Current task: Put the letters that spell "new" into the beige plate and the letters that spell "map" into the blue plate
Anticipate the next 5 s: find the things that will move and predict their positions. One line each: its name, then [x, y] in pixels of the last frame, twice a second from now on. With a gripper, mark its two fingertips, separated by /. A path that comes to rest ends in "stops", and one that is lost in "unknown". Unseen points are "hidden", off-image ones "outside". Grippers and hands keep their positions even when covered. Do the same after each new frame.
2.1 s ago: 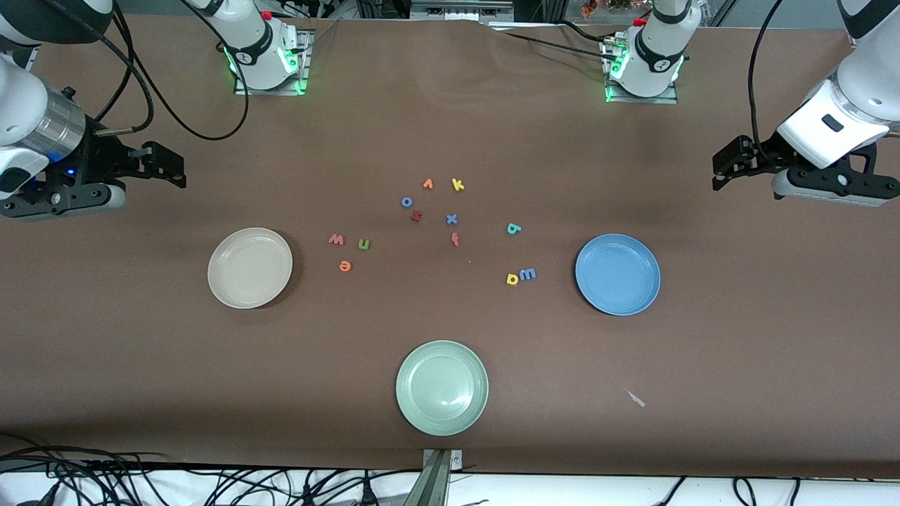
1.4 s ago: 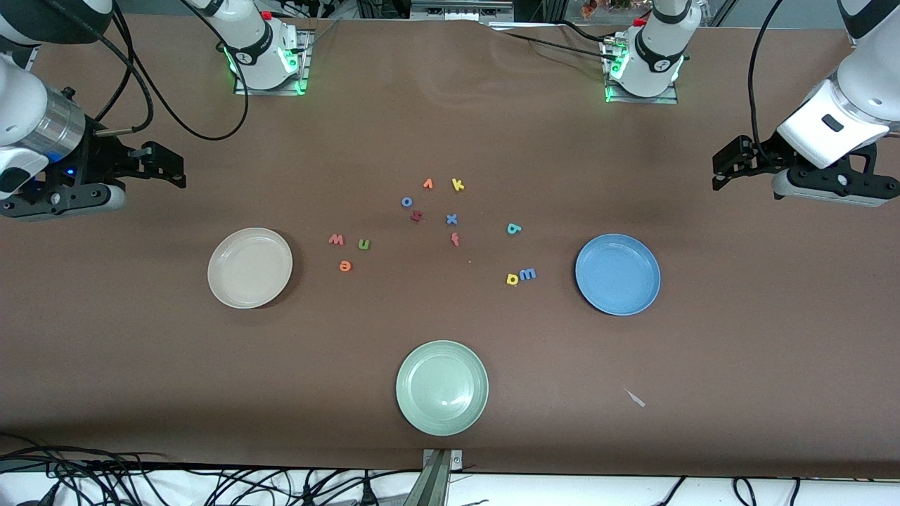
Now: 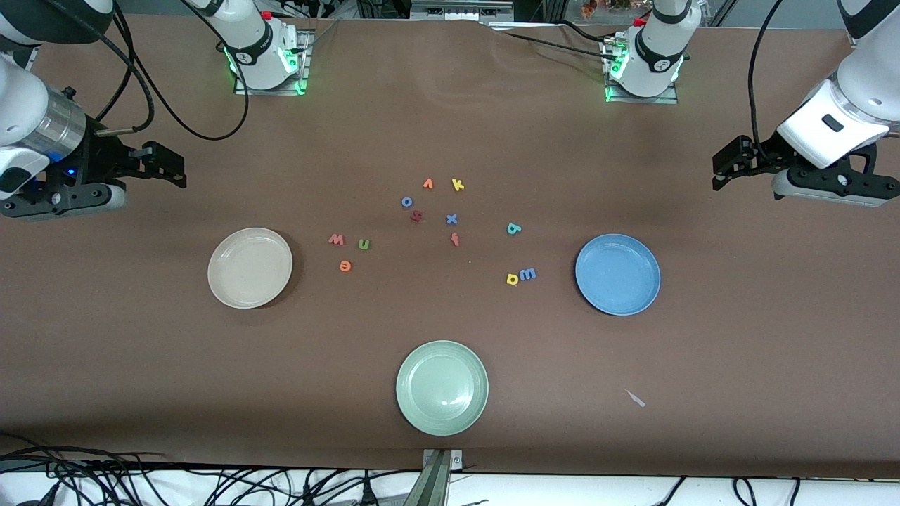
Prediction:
robot's right gripper: [127, 190]/[182, 183] [127, 190]/[182, 183] [127, 190]/[182, 183] [128, 190]/[183, 182] [130, 190]/[185, 182] [132, 190]/[187, 181] [132, 190]/[187, 182] [132, 190]/[187, 182] [130, 190]/[185, 182] [123, 191]/[178, 184] [109, 192]/[164, 187]

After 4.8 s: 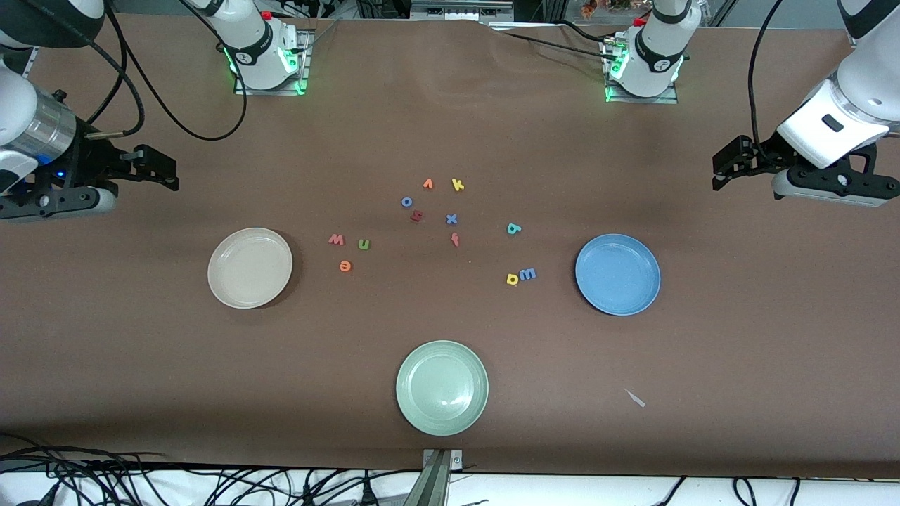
robot's left gripper: [716, 185]/[772, 193] [716, 185]/[772, 193] [716, 185]/[772, 193] [713, 182]/[769, 190] [660, 184]/[710, 197] [572, 234]/[612, 252] [526, 242]/[555, 268] [524, 256]/[544, 287] [529, 262]/[544, 288] [522, 259]/[536, 283] [522, 265]/[527, 274]
robot's right gripper: [119, 191]/[174, 185] [103, 195]/[159, 190] [101, 196]/[156, 192] [102, 195]/[157, 191] [107, 194]/[161, 190] [158, 197]/[210, 185] [234, 227]/[279, 217] [285, 216]/[325, 212] [298, 215]/[334, 213] [310, 228]/[345, 223] [318, 232]/[351, 227]

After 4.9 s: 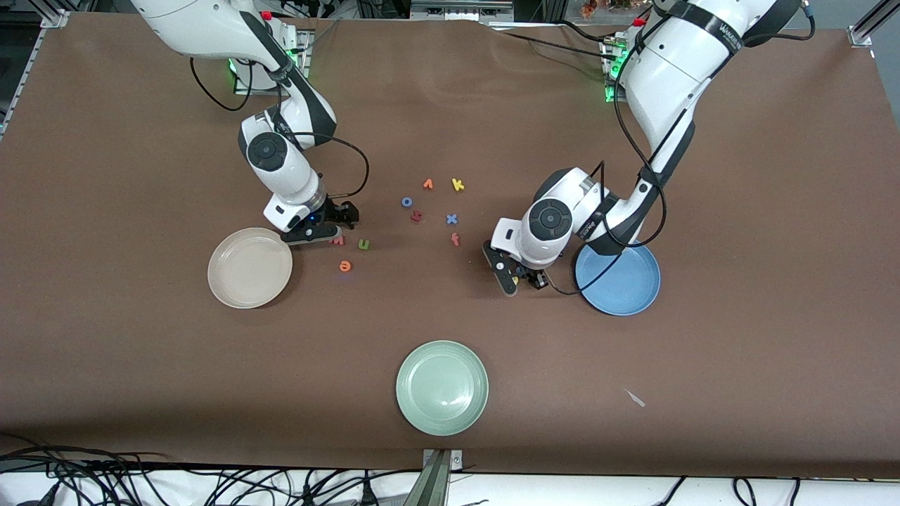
red letter w: [336, 239] [336, 239] [336, 239] hidden hidden hidden [278, 263] stops
robot's left gripper: [522, 265]/[527, 274] [527, 269]/[532, 278] [582, 269]/[588, 278] [614, 273]/[620, 282] [612, 266]/[628, 287] [574, 266]/[611, 284] [523, 265]/[562, 270] [504, 276]/[539, 281] [502, 274]/[528, 279] [517, 278]/[528, 279] [590, 271]/[601, 275]
robot's right gripper: [317, 230]/[350, 226] [322, 235]/[351, 231] [328, 240]/[351, 237] [331, 243]/[346, 240] [292, 246]/[308, 243] [259, 251]/[275, 246] [254, 252]/[282, 244] [309, 252]/[336, 249] [336, 258]/[362, 255] [333, 260]/[358, 258] [334, 264]/[356, 263]

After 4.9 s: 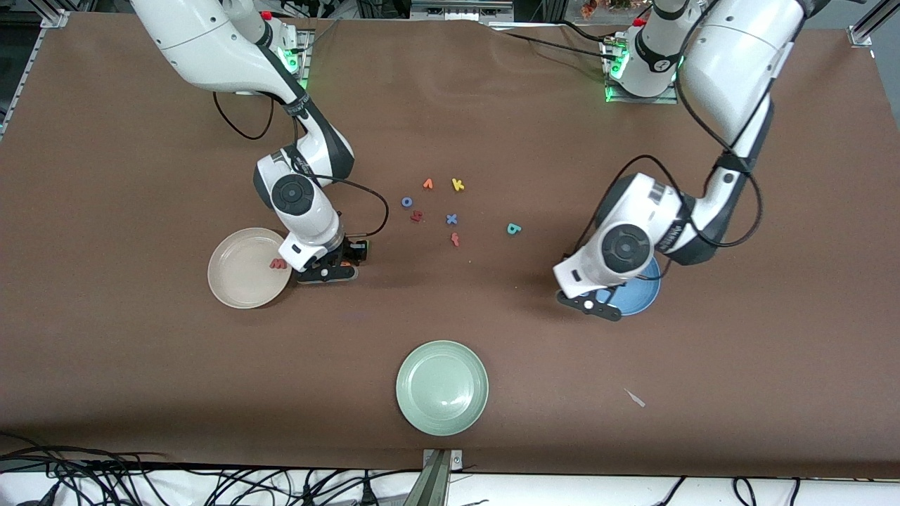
teal letter p: [513, 228] [513, 228] hidden hidden hidden hidden hidden hidden hidden [607, 259] [607, 259]
robot's left gripper: [580, 272]/[591, 275] [591, 265]/[606, 271] [539, 245]/[575, 256] [500, 231]/[534, 236] [495, 226]/[525, 230] [505, 228]/[519, 230] [530, 235]/[545, 237] [593, 255]/[608, 259] [609, 263]/[631, 270] [626, 256]/[669, 269] [676, 229]/[732, 238]
robot's right gripper: [334, 264]/[356, 262] [338, 266]/[352, 265] [298, 271]/[310, 269] [236, 253]/[250, 249] [247, 251]/[270, 246] [318, 238]/[342, 238] [352, 234]/[375, 235] [353, 237]/[375, 237] [355, 242]/[369, 242] [331, 254]/[341, 253] [250, 252]/[261, 250]

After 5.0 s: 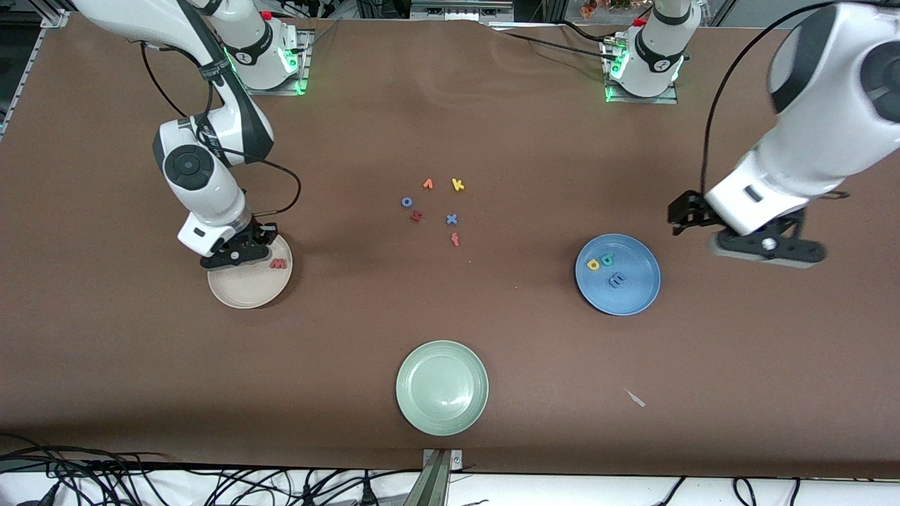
robot's left gripper: [675, 230]/[731, 238] [720, 192]/[779, 195] [714, 180]/[770, 183] stops
robot's right gripper: [251, 252]/[262, 250] [240, 246]/[267, 241] [207, 225]/[251, 221] [154, 185]/[207, 179] [127, 174]/[182, 167] [124, 174]/[179, 167] [99, 173]/[157, 167] stops

